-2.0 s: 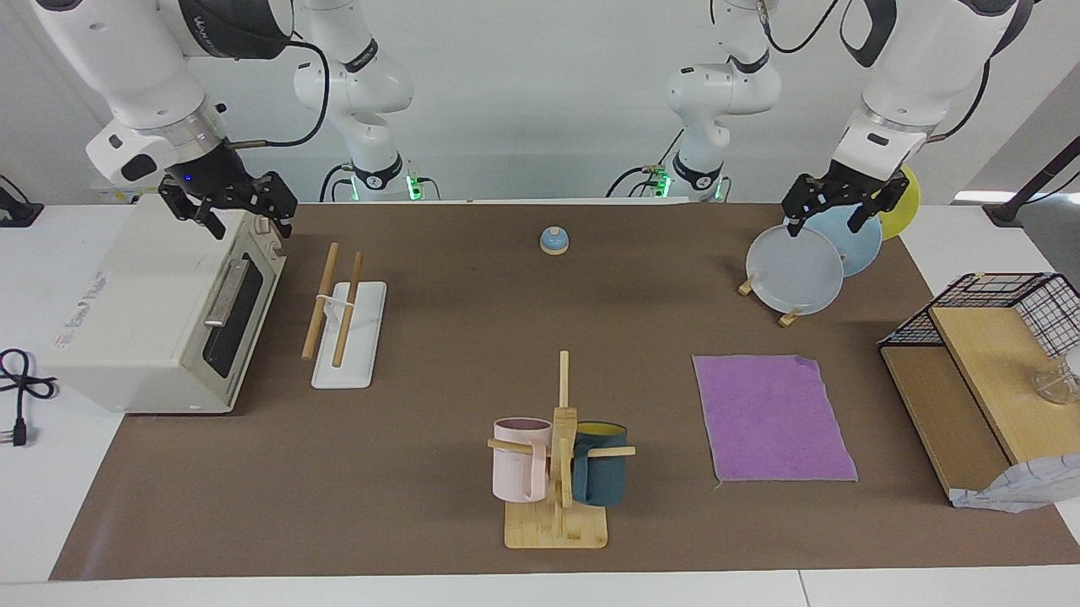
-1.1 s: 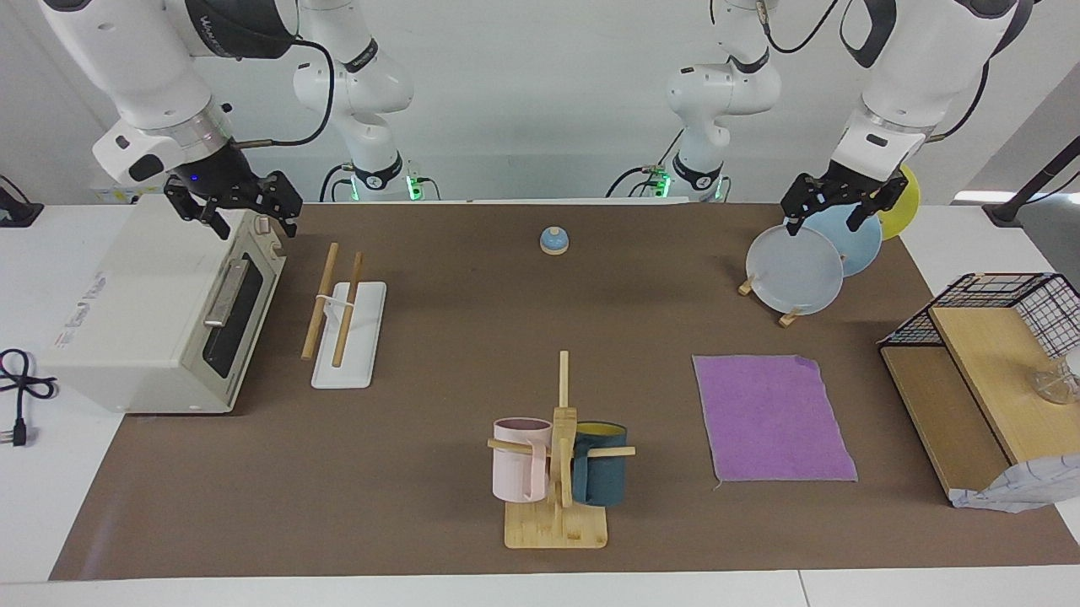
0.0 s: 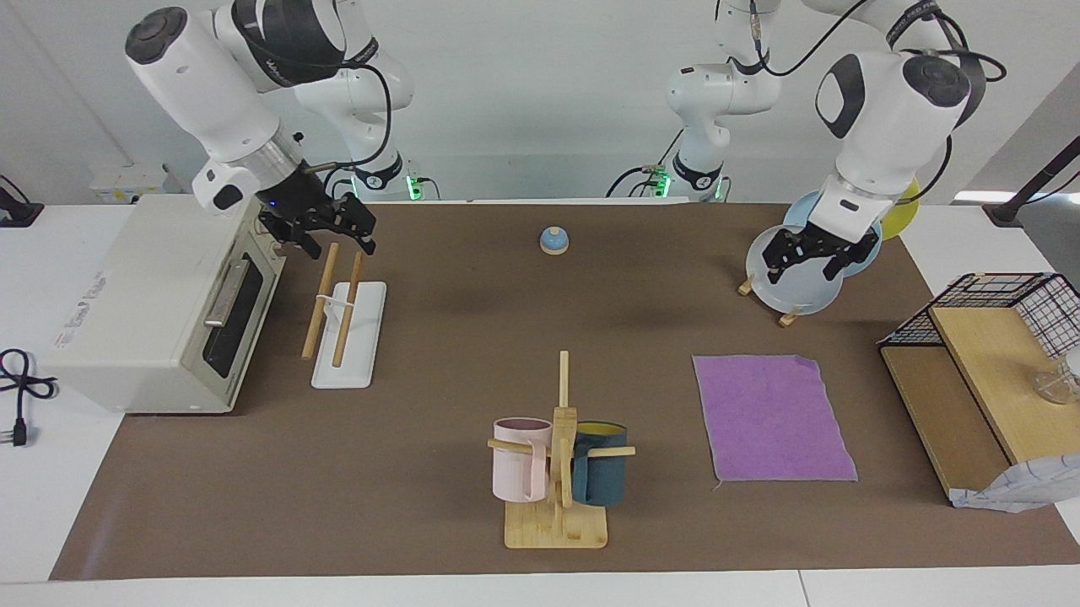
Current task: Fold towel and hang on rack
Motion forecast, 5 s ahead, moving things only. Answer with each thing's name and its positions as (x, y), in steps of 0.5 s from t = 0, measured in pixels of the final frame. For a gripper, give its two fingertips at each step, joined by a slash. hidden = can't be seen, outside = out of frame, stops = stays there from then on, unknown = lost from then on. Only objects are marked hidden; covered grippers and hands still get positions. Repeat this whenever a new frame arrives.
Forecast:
purple and gray towel: (773, 416) (773, 416) (773, 416) (773, 416) (773, 416) (773, 416) (773, 416) (773, 416) (760, 415) (742, 413) (724, 410)
robot's left gripper: (776, 281)/(827, 277) (800, 372)/(843, 363) (808, 373)/(844, 365) (805, 375)/(832, 368) (814, 372)/(827, 368) (814, 371)/(822, 368) (814, 368)/(815, 368) (820, 368)/(821, 367) (730, 353)/(731, 353) (696, 351)/(704, 351) (701, 343)/(747, 346)
robot's right gripper: (322, 255)/(372, 251) (423, 270)/(465, 271) (479, 287)/(518, 291) (476, 289)/(514, 294) (475, 289)/(514, 294) (474, 289)/(512, 295) (472, 291)/(509, 296) (464, 294)/(501, 301) stops

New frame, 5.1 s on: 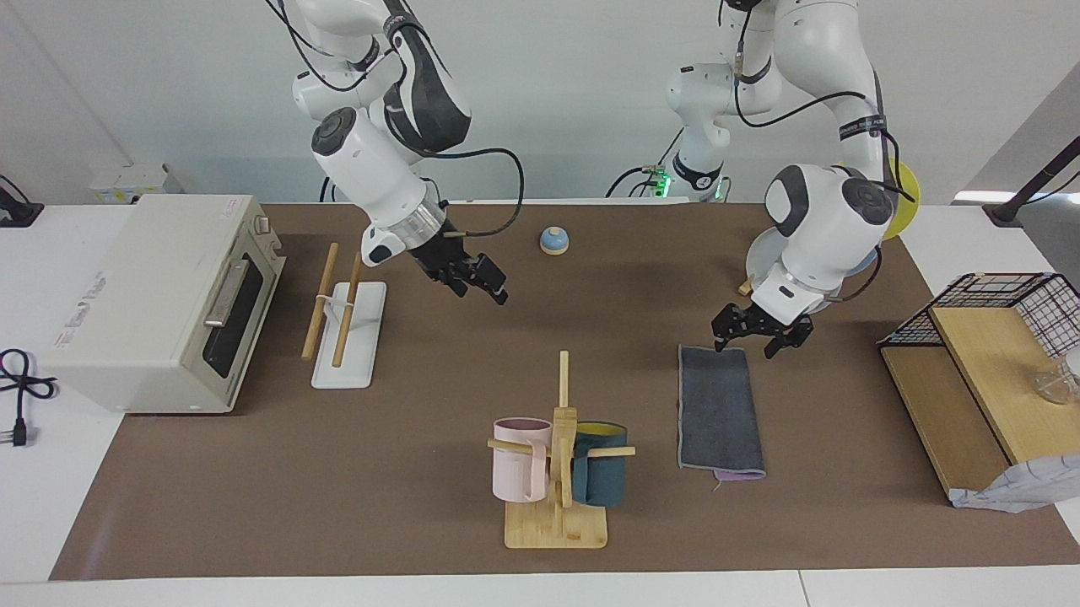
purple and gray towel: (719, 410) (719, 410) (719, 410) (719, 410) (723, 404) (724, 382) (668, 322) (644, 306) (636, 303) stops
robot's left gripper: (720, 351)/(766, 356) (726, 382)/(767, 389) (721, 383)/(756, 389) (731, 386)/(737, 387) (737, 382)/(738, 382) (725, 340)/(726, 339) (677, 303)/(677, 302) (663, 292)/(663, 291) (651, 287)/(651, 285) stops
robot's right gripper: (465, 293)/(502, 300) (467, 293)/(503, 300) (467, 293)/(503, 300) (467, 293)/(503, 300) (476, 289)/(509, 298) (517, 279)/(532, 299) (561, 251)/(561, 284) (615, 229)/(609, 265) (639, 236)/(632, 274) (629, 263)/(625, 291) (629, 287)/(629, 288)

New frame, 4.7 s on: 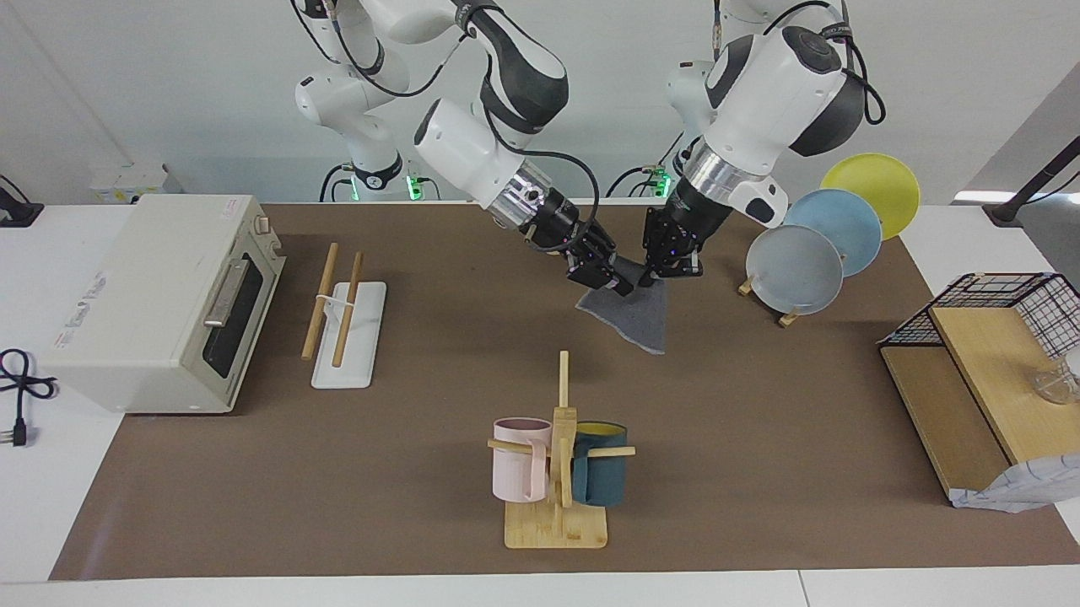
purple and gray towel: (629, 305) (629, 306) (611, 314) (513, 314) (449, 319) (367, 312) (329, 307) (330, 307) (343, 314) stops
robot's left gripper: (646, 285)/(645, 283) (646, 285)/(645, 283) (658, 298)/(646, 269) (712, 314)/(712, 277) (749, 314)/(777, 290) (753, 288)/(804, 279) (750, 252)/(805, 249) (748, 228)/(803, 226) (752, 218)/(809, 216) stops
robot's right gripper: (630, 277)/(628, 291) (629, 287)/(629, 288) (616, 285)/(616, 285) (521, 287)/(522, 287) (420, 291)/(421, 291) (320, 279)/(321, 280) (296, 273)/(297, 274) (280, 273)/(297, 274) (244, 268)/(299, 271) (231, 226)/(294, 227) (231, 220)/(294, 220)

